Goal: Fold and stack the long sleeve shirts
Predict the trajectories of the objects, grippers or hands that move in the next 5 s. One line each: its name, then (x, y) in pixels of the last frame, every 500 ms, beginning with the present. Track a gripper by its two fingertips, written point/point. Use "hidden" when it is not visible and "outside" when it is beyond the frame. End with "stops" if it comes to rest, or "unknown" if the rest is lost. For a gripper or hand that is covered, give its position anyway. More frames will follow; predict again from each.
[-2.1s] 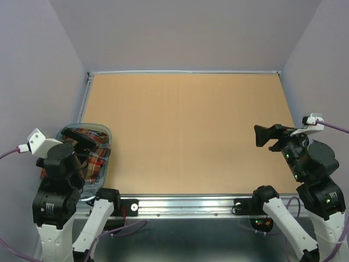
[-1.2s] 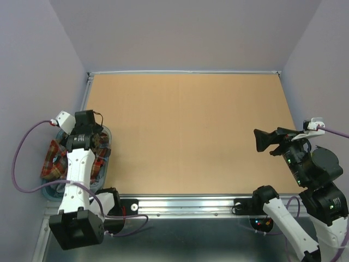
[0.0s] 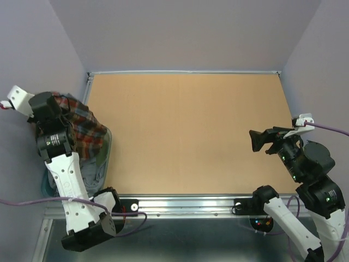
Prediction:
plaid long sleeve shirt: (74, 126) (85, 89) (152, 88) (184, 121) (185, 123) (185, 123) (186, 122) (186, 118) (186, 115) (191, 118) (190, 119)
robot's left gripper: (55, 110)/(55, 110) (56, 35)/(56, 35) (145, 12)/(146, 12) (163, 79)/(179, 78) (153, 139)/(166, 139) (162, 150)/(174, 153) (179, 163)/(191, 168) (171, 154)/(172, 154) (145, 140)/(145, 140) (139, 127)/(148, 123) (145, 141)/(153, 134)
robot's right gripper: (252, 128)/(273, 125) (250, 127)/(271, 124) (248, 126)/(270, 123) (232, 126)/(251, 121) (212, 132)/(229, 132) (230, 119)/(245, 126) (228, 114)/(240, 119) (228, 116)/(228, 116) (247, 106)/(247, 106) (250, 118)/(250, 118) (246, 120)/(246, 120)

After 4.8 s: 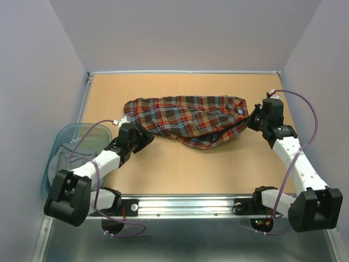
plaid long sleeve shirt: (190, 119) (190, 119) (191, 118) (194, 103) (199, 107) (198, 114) (191, 125) (190, 127) (189, 127) (189, 125) (190, 124)
robot's left gripper: (143, 143)/(153, 136) (149, 136)/(155, 129) (151, 117)/(151, 117) (128, 69)/(128, 69) (121, 65)/(121, 65) (137, 74)/(146, 71) (124, 86)/(139, 81) (123, 134)/(138, 130) stops
robot's right gripper: (247, 120)/(247, 120) (246, 121)/(246, 121) (251, 117)/(251, 117) (290, 72)/(290, 72) (326, 52)/(326, 52) (264, 57)/(273, 58) (254, 76)/(272, 81) (246, 141)/(256, 146) (245, 146)/(247, 147) (237, 80)/(237, 80) (231, 44)/(243, 53)

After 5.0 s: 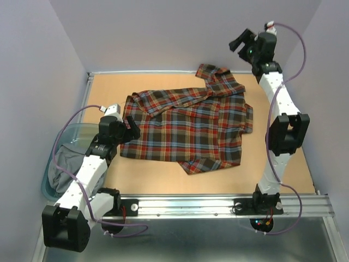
plaid long sleeve shirt: (190, 124) (190, 124) (190, 124) (190, 122) (191, 122) (191, 122) (191, 122) (191, 122) (193, 119) (189, 121) (188, 132)
robot's left gripper: (124, 133)/(139, 130) (125, 142)/(139, 136) (125, 148)/(138, 141) (125, 147)/(138, 141) (127, 145)/(141, 139) (127, 138)/(141, 134) (125, 135)/(139, 131) stops
robot's right gripper: (231, 45)/(243, 53) (232, 117)/(244, 123) (233, 152)/(243, 158) (237, 155)/(237, 155) (235, 113)/(243, 116) (194, 158)/(201, 154) (196, 162)/(201, 159) (197, 159)/(199, 158) (198, 147)/(198, 147) (196, 130)/(196, 130) (188, 165)/(192, 157)

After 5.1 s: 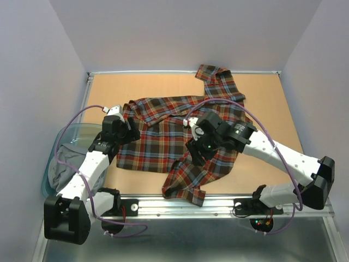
plaid long sleeve shirt: (188, 135) (188, 135) (188, 135) (202, 135) (204, 137) (203, 137) (203, 137) (203, 137) (200, 134) (194, 129) (194, 130)
robot's left gripper: (125, 136)/(139, 132) (129, 143)/(142, 138) (134, 152)/(146, 146) (146, 157)/(157, 150) (143, 142)/(156, 138) (158, 121)/(169, 125) (168, 124)/(175, 130) (169, 127)/(171, 129) (165, 106)/(165, 106) (144, 75)/(144, 75) (135, 76)/(146, 75)
robot's right gripper: (194, 162)/(202, 154) (221, 141)/(230, 143) (232, 138)/(239, 144) (256, 133)/(262, 141) (251, 123)/(261, 131) (225, 130)/(238, 135) (227, 135)/(240, 140) (227, 138)/(240, 142) (227, 138)/(241, 142) (227, 140)/(240, 144) (229, 137)/(242, 141)

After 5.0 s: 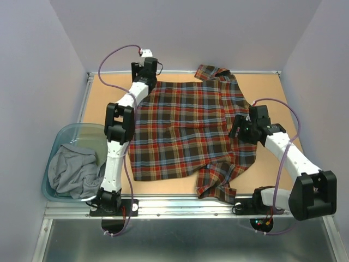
plaid long sleeve shirt: (194, 130) (194, 130) (194, 130) (196, 131) (197, 131) (198, 131) (198, 132) (198, 133) (197, 135) (196, 137) (194, 140)
robot's left gripper: (133, 77)/(145, 76) (135, 101)/(147, 97) (138, 128)/(149, 123) (135, 132)/(146, 127) (140, 124)/(152, 120) (140, 135)/(152, 132) (139, 135)/(152, 131) (149, 100)/(160, 97) (149, 117)/(160, 114) (141, 136)/(153, 134) (143, 123)/(155, 121)
robot's right gripper: (229, 136)/(242, 140) (233, 116)/(243, 121) (244, 117)/(249, 123) (257, 119)/(262, 127) (239, 116)/(247, 122) (235, 136)/(244, 142) (250, 138)/(258, 146) (241, 115)/(251, 120) (235, 120)/(244, 125) (239, 141)/(249, 149) (232, 120)/(242, 125)

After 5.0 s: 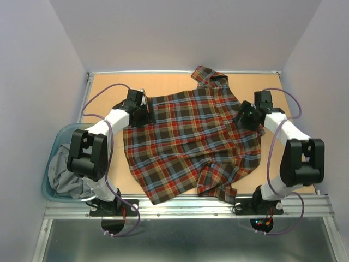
plaid long sleeve shirt: (194, 140) (194, 140) (199, 145) (199, 145) (199, 145) (199, 145) (199, 145) (199, 144) (199, 137) (199, 125) (199, 125)
robot's left gripper: (143, 125)/(155, 122) (137, 117)/(153, 114) (136, 116)/(150, 112) (148, 103)/(156, 100) (151, 109)/(157, 107) (144, 109)/(150, 106) (136, 106)/(149, 101) (143, 134)/(156, 132) (143, 116)/(156, 113) (142, 102)/(155, 97) (144, 135)/(156, 132)
robot's right gripper: (233, 121)/(243, 127) (230, 114)/(240, 119) (238, 135)/(249, 141) (235, 102)/(243, 107) (229, 110)/(233, 112) (239, 106)/(243, 110) (243, 104)/(252, 110) (244, 141)/(255, 147) (242, 127)/(252, 133) (241, 112)/(251, 119) (244, 134)/(253, 140)

